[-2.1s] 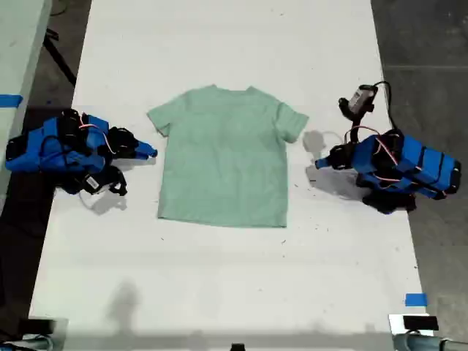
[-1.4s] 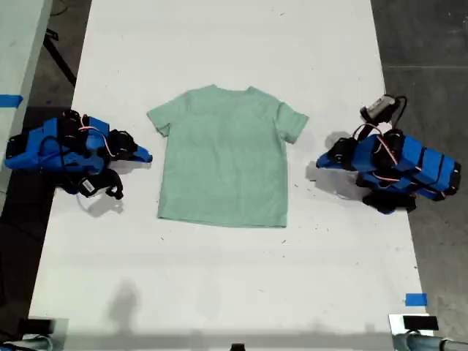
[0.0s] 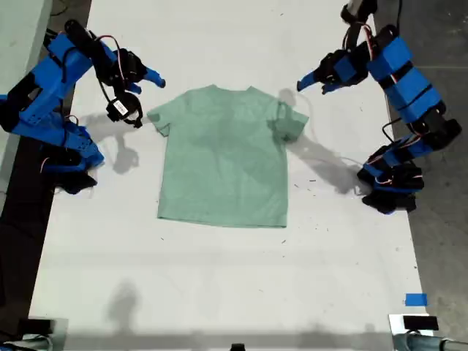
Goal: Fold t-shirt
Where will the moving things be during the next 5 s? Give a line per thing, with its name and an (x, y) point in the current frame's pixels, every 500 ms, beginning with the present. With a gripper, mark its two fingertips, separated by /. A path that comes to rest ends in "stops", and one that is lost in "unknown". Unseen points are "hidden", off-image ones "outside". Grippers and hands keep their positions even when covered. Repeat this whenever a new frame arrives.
green t-shirt: (226, 156) (226, 156) (232, 154) (239, 152) (235, 152) (233, 153) (233, 153) (233, 153) (232, 152) (228, 150) (224, 147)
robot's left gripper: (143, 92)/(160, 89) (146, 92)/(167, 89) (146, 94)/(167, 91) (147, 95)/(167, 92) (147, 95)/(167, 92) (148, 96)/(168, 94) (150, 97)/(170, 95) (161, 111)/(180, 110) (171, 111)/(188, 110) (170, 106)/(172, 105) (181, 91)/(183, 91)
robot's right gripper: (324, 91)/(306, 87) (320, 110)/(299, 108) (312, 119)/(295, 120) (313, 114)/(312, 114) (283, 95)/(282, 95) (255, 111)/(254, 111) (269, 92)/(251, 90) (290, 94)/(276, 93) (307, 100)/(294, 98) (315, 105)/(304, 103) (319, 109)/(310, 107)

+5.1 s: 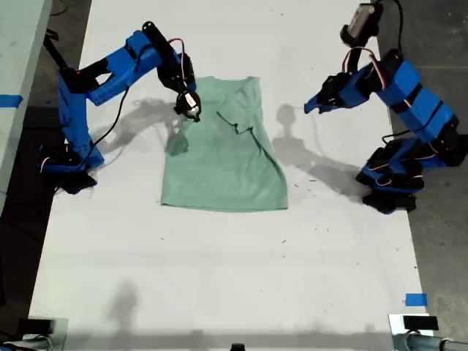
green t-shirt: (224, 147) (225, 148) (225, 148) (225, 148) (225, 148) (224, 148) (223, 148) (220, 149) (216, 151) (213, 153) (210, 156)
robot's left gripper: (191, 94)/(192, 94) (220, 91)/(239, 89) (186, 97)/(207, 99) (160, 173)/(178, 180) (158, 187)/(177, 193) (158, 188)/(176, 194) (158, 188)/(176, 194) (156, 188)/(174, 194) (156, 190)/(175, 195) (157, 200)/(171, 203) (149, 189)/(150, 189)
robot's right gripper: (320, 110)/(311, 108) (324, 116)/(316, 114) (320, 137)/(308, 136) (309, 175)/(293, 176) (296, 192)/(281, 193) (288, 197)/(287, 197) (274, 183)/(273, 183) (236, 197)/(230, 199) (252, 176)/(237, 182) (258, 176)/(245, 181) (263, 177)/(251, 181)

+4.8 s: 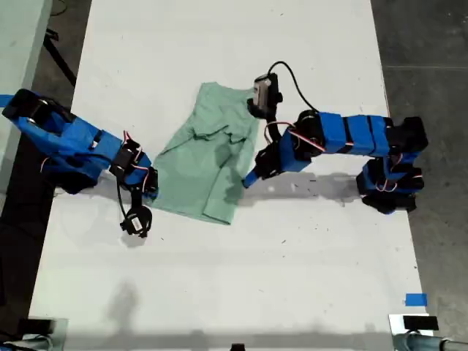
green t-shirt: (208, 155) (213, 159) (218, 162) (218, 162) (218, 162) (218, 162) (218, 162) (218, 162) (218, 159) (217, 156) (217, 141)
robot's left gripper: (152, 197)/(153, 197) (173, 205)/(174, 206) (189, 212)/(207, 225) (202, 197)/(220, 208) (174, 183)/(185, 186) (172, 198)/(190, 204) (185, 217)/(203, 225) (192, 225)/(201, 228) (191, 216)/(191, 217) (195, 211)/(196, 212) (204, 148)/(205, 148)
robot's right gripper: (261, 176)/(249, 180) (265, 173)/(254, 177) (265, 175)/(254, 178) (267, 177)/(257, 180) (275, 176)/(268, 177) (276, 188)/(258, 193) (267, 204)/(247, 211) (257, 215)/(250, 217) (256, 205)/(254, 205) (250, 199)/(248, 199) (244, 138)/(243, 137)

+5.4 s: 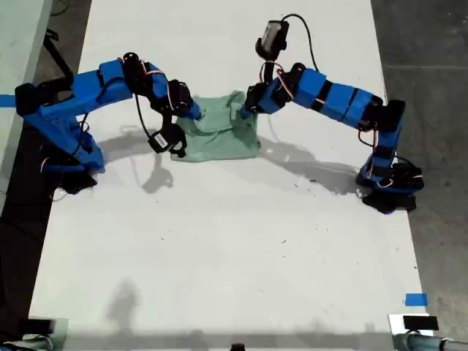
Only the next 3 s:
robot's left gripper: (198, 117)/(199, 117) (174, 69)/(188, 62) (144, 89)/(153, 84) (149, 127)/(149, 127) (152, 142)/(154, 141) (151, 143)/(154, 142) (147, 146)/(151, 144)
robot's right gripper: (247, 113)/(246, 113) (264, 85)/(247, 82) (300, 97)/(287, 95) (266, 144)/(266, 144) (222, 141)/(222, 141) (229, 81)/(229, 81) (268, 84)/(268, 84)

